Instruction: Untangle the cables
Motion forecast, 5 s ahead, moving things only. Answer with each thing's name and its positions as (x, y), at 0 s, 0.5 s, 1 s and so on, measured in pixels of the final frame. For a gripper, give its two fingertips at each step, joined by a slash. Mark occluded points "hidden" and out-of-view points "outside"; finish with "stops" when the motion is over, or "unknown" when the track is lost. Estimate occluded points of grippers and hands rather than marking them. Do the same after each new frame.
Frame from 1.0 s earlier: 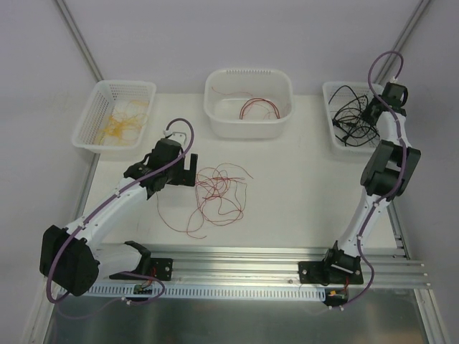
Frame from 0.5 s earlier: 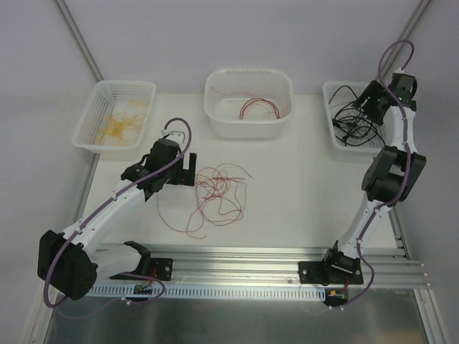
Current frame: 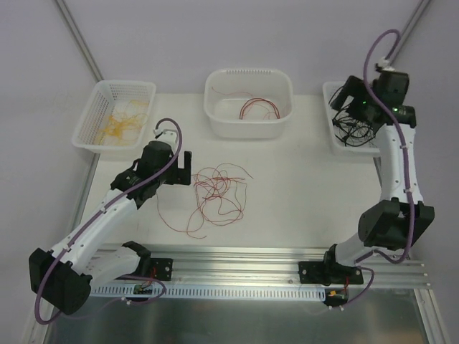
tangled thin red cable: (214, 197) (213, 197) (209, 197) (200, 196) (195, 193) (208, 187) (216, 189) (214, 194) (216, 191) (222, 172) (244, 118)
robot's left gripper: (164, 169)/(190, 172) (154, 168)/(181, 169) (142, 169)/(169, 165) stops
robot's right gripper: (333, 105)/(356, 115) (240, 174)/(262, 170) (204, 188)/(225, 179) (204, 196)/(221, 187) (217, 189)/(217, 189) (237, 154)/(237, 154) (215, 177)/(216, 177) (202, 195)/(220, 183) (203, 198)/(216, 188) (219, 186)/(219, 186) (239, 106)/(239, 106)

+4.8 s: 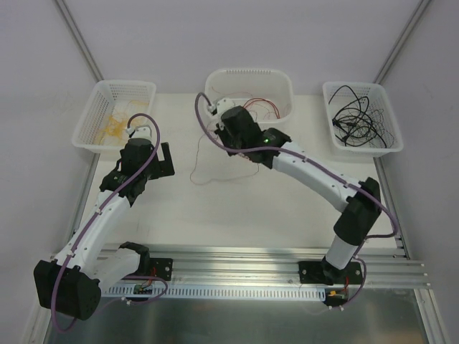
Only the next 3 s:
tangled thin red cable: (230, 144) (273, 64) (258, 75) (246, 105) stops
robot's left gripper: (144, 168)/(170, 164) (146, 168)/(172, 164) (148, 170)/(174, 167) (150, 171)/(175, 168) (148, 169)/(174, 166) (140, 169)/(167, 165) (116, 184)/(142, 182)
robot's right gripper: (228, 141)/(228, 141) (262, 62)/(262, 62) (253, 71)/(253, 71) (239, 98)/(253, 91) (265, 75)/(293, 65) (342, 145)/(378, 145) (362, 198)/(396, 199)

